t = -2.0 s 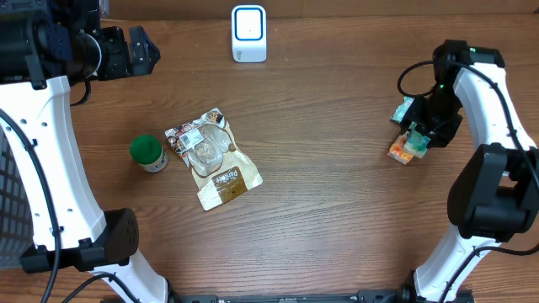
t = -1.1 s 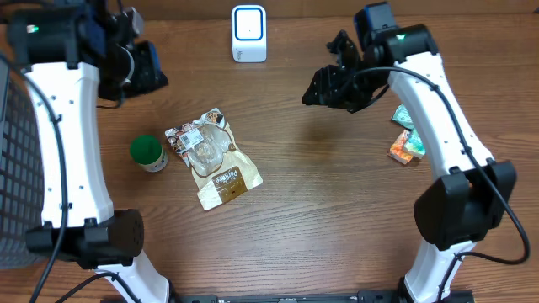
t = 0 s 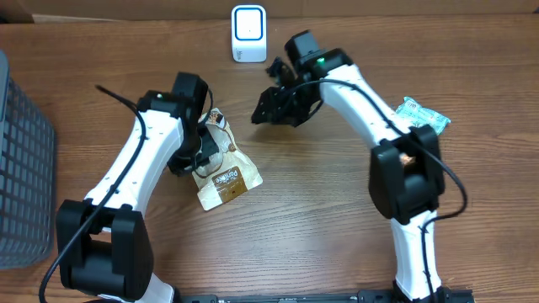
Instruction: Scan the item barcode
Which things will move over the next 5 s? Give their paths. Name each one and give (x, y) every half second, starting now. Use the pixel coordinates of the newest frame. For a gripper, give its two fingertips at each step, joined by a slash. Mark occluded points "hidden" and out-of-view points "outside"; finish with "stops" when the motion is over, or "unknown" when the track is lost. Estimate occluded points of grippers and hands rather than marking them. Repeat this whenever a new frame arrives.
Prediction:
beige and brown snack pouch: (214, 159) (214, 159) (215, 159) (216, 158) (216, 158) (248, 141) (267, 86) (284, 74) hidden (291, 15) (282, 16)
robot's left gripper: (198, 166)/(199, 166) (195, 173)/(195, 173) (193, 176)/(193, 176) (197, 176)/(197, 176) (198, 176)/(198, 176) (198, 157)/(198, 157) (170, 109)/(171, 108) (135, 123)/(172, 98) stops
robot's right gripper: (254, 122)/(269, 123) (240, 128)/(255, 128) (230, 139)/(243, 139) (228, 145)/(241, 146) (222, 159)/(223, 159) (254, 139)/(254, 139) (276, 86)/(276, 86) (291, 75)/(291, 75) (292, 8)/(292, 8) (295, 10)/(295, 10) (288, 12)/(288, 12)

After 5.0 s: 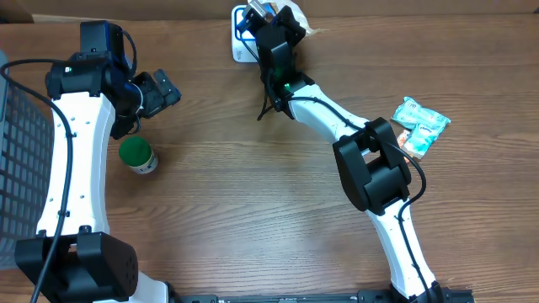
beige and brown snack pouch: (282, 16) (275, 17) (341, 40) (419, 66) (427, 115) (432, 121) (437, 117) (442, 113) stops
robot's left gripper: (135, 123)/(172, 98) (135, 123)/(172, 98) (135, 123)/(172, 98) (135, 123)/(172, 98) (135, 123)/(172, 98) (135, 123)/(172, 98) (135, 123)/(172, 98) (137, 119)/(165, 103) (99, 132)/(121, 122) (102, 150)/(102, 150) (108, 157)/(108, 157)
robot's right gripper: (288, 12)/(288, 12) (282, 14)/(282, 14) outside (432, 64)/(432, 64) (441, 110)/(449, 118) (443, 121)/(459, 137) (403, 80)/(426, 95) (343, 90)/(369, 99) (335, 94)/(360, 102) stops

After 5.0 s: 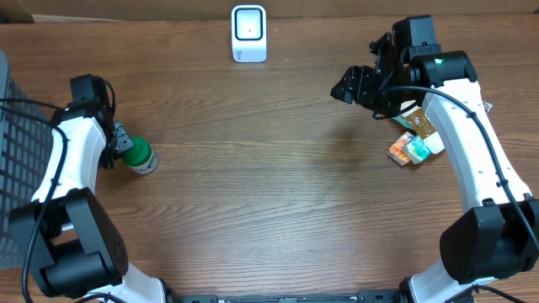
small jar with green lid: (139, 155) (166, 140) (203, 133) (232, 134) (249, 134) stops
robot's left gripper: (108, 157)/(108, 157) (142, 139)/(142, 139) (187, 131)/(187, 131) (226, 134)/(226, 134) (176, 105)/(176, 105) (114, 118)/(136, 106) (92, 127)/(130, 104) stops
robot's right gripper: (335, 95)/(360, 102) (335, 94)/(360, 102) (335, 94)/(360, 102) (334, 94)/(357, 100) (276, 87)/(299, 87) (242, 111)/(267, 109) (233, 129)/(260, 120) (234, 133)/(259, 121) (236, 136)/(261, 124) (239, 136)/(260, 126) (239, 129)/(269, 132)

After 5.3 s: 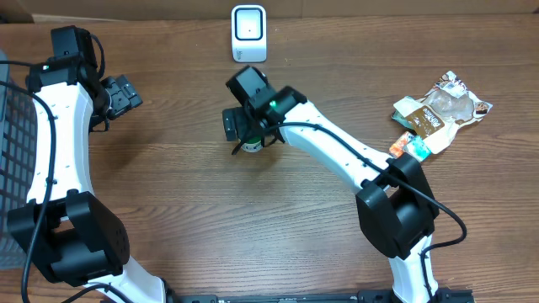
small jar with green lid: (250, 134) (251, 134) (251, 133) (253, 131) (258, 130) (271, 128) (271, 128) (267, 122) (268, 88) (286, 58) (273, 39)
robot's right gripper: (232, 127)/(270, 119) (229, 142)/(251, 111) (243, 143)/(263, 118) (242, 135)/(261, 123) (253, 127)/(274, 121) (251, 125)/(288, 118) (257, 132)/(278, 115) (257, 128)/(275, 117) (276, 69)/(288, 69) (293, 49)/(302, 56) (262, 19)/(285, 9)

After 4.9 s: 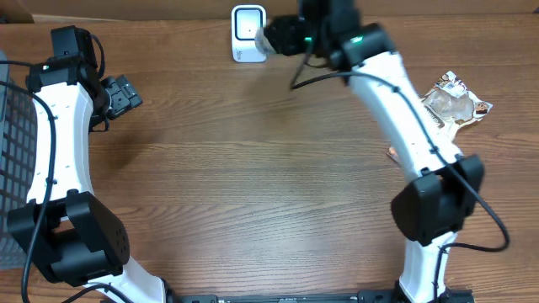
small jar with green lid: (273, 39) hidden (260, 5) (247, 9) (243, 31) (305, 78) (370, 108) (382, 113) stops
robot's right gripper: (269, 28)/(292, 23) (259, 5)/outside (252, 9)/outside (240, 17)/outside (217, 33)/(234, 14) (275, 113)/(294, 102) (375, 94)/(397, 99) (367, 95)/(404, 105) (377, 55)/(422, 65) (413, 82)/(470, 91) (480, 45)/outside

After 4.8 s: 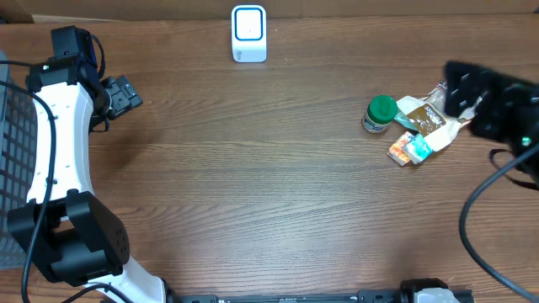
robot's left gripper: (92, 128)/(130, 104) (92, 128)/(130, 104) (92, 128)/(130, 104) (92, 128)/(130, 104) (92, 128)/(130, 104) (94, 112)/(136, 89) (84, 95)/(139, 74) (127, 131)/(179, 131) (133, 162)/(183, 164) (140, 177)/(187, 178) (141, 176)/(188, 178)
robot's right gripper: (455, 64)/(518, 80) (441, 93)/(492, 103) (401, 160)/(441, 162) (392, 166)/(431, 169) stops

